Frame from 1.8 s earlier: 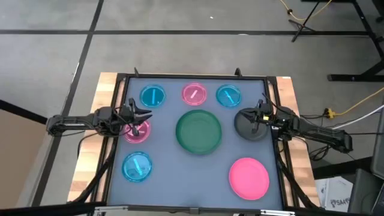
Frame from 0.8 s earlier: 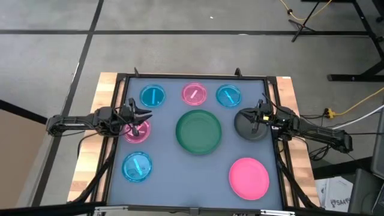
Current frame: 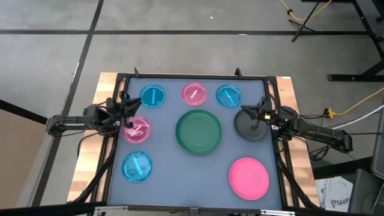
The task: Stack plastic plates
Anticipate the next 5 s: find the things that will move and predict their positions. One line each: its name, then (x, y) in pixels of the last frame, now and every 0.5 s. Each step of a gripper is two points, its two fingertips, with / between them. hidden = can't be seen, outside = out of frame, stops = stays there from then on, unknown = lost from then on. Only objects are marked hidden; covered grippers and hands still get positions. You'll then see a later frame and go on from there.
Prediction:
dark gray plate: (251, 124) (251, 124) (251, 124) (251, 124) (251, 124) (251, 124) (251, 124) (251, 125) (248, 126) (245, 127) (239, 125)
robot's left gripper: (140, 98)/(141, 101) (146, 96)/(147, 99) (164, 100)/(165, 103) (171, 105)/(172, 108) (174, 107)/(175, 110) stops
robot's right gripper: (242, 106)/(242, 106) (246, 100)/(246, 100) (243, 101)/(243, 101) (243, 102)/(243, 102) (237, 105)/(241, 99) (239, 115)/(242, 108) (241, 113)/(242, 106) (241, 115)/(241, 108) (242, 114)/(241, 111) (242, 113)/(242, 113) (241, 109)/(241, 109)

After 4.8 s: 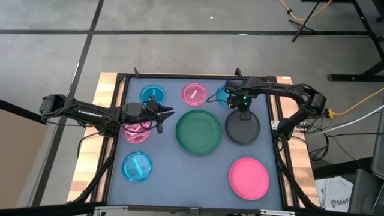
dark gray plate: (242, 127) (235, 124) (213, 120) (206, 127) (202, 132) stops
robot's left gripper: (174, 109)/(175, 112) (174, 109)/(175, 112) (174, 108)/(175, 111) (174, 108)/(175, 111) (174, 108)/(175, 111) (174, 108)/(175, 111) (174, 109)/(175, 112) (174, 116)/(175, 119) (176, 127)/(176, 130) (180, 135)/(180, 139) (180, 137)/(179, 140)
robot's right gripper: (241, 110)/(241, 110) (235, 107)/(235, 107) (218, 104)/(218, 104) (206, 114)/(206, 114) (204, 116)/(204, 116) (204, 117)/(204, 115) (209, 120)/(208, 116) (221, 133)/(221, 128) (236, 145)/(236, 141) (247, 154)/(247, 150) (247, 159)/(247, 155)

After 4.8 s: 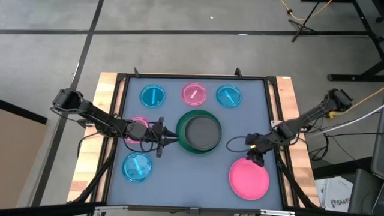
large opaque pink plate: (249, 179) (249, 179) (249, 179) (247, 177) (244, 179) (239, 179) (233, 177) (225, 167) (215, 152) (206, 138) (201, 133)
robot's right gripper: (247, 159)/(247, 155) (247, 160)/(248, 156) (245, 162)/(245, 158) (245, 160)/(245, 159) (242, 161)/(242, 161) (239, 162)/(239, 162) (234, 160)/(234, 160) (224, 144)/(224, 144) (216, 129)/(216, 129) (211, 120)/(211, 120) (206, 117)/(206, 117)

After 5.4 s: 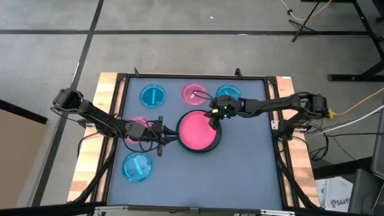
robot's left gripper: (180, 134)/(180, 137) (180, 134)/(180, 137) (180, 134)/(180, 137) (180, 134)/(180, 137) (180, 134)/(180, 137) (180, 134)/(180, 137) (182, 131)/(182, 136) (179, 137)/(180, 144) (172, 127)/(175, 133) (152, 138)/(154, 145) (142, 136)/(145, 142)
robot's right gripper: (205, 115)/(205, 115) (205, 115)/(205, 115) (207, 117)/(207, 117) (205, 116)/(205, 116) (205, 116)/(205, 115) (206, 116)/(207, 113) (215, 135)/(216, 131) (219, 146)/(219, 141) (218, 148)/(218, 143) stops

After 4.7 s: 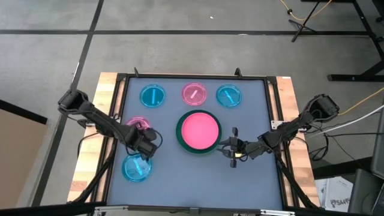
small translucent pink plate: (136, 130) (138, 128) (139, 126) (140, 124) (162, 121) (187, 124) (198, 130) stops
robot's left gripper: (146, 138)/(149, 145) (142, 135)/(145, 140) (143, 135)/(144, 136) (145, 135)/(145, 135) (160, 131)/(160, 131) (184, 137)/(184, 137) (195, 143)/(195, 143) (196, 142)/(196, 142) (195, 143)/(194, 147) (186, 159)/(186, 164) (158, 186)/(159, 191)

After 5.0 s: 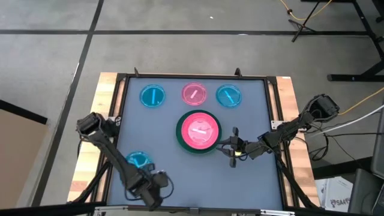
small translucent blue plate: (137, 166) (137, 166) (137, 166) (136, 165) (143, 162) (157, 156) (178, 144) (197, 133) (201, 131) stops
robot's left gripper: (158, 186)/(159, 191) (142, 183)/(143, 188) (139, 179)/(140, 184) (139, 178)/(140, 181) (142, 176)/(142, 176) (157, 170)/(157, 170) (176, 158)/(176, 158) (193, 145)/(193, 145) (196, 141)/(196, 141) (196, 141)/(196, 141) (194, 146)/(193, 150)

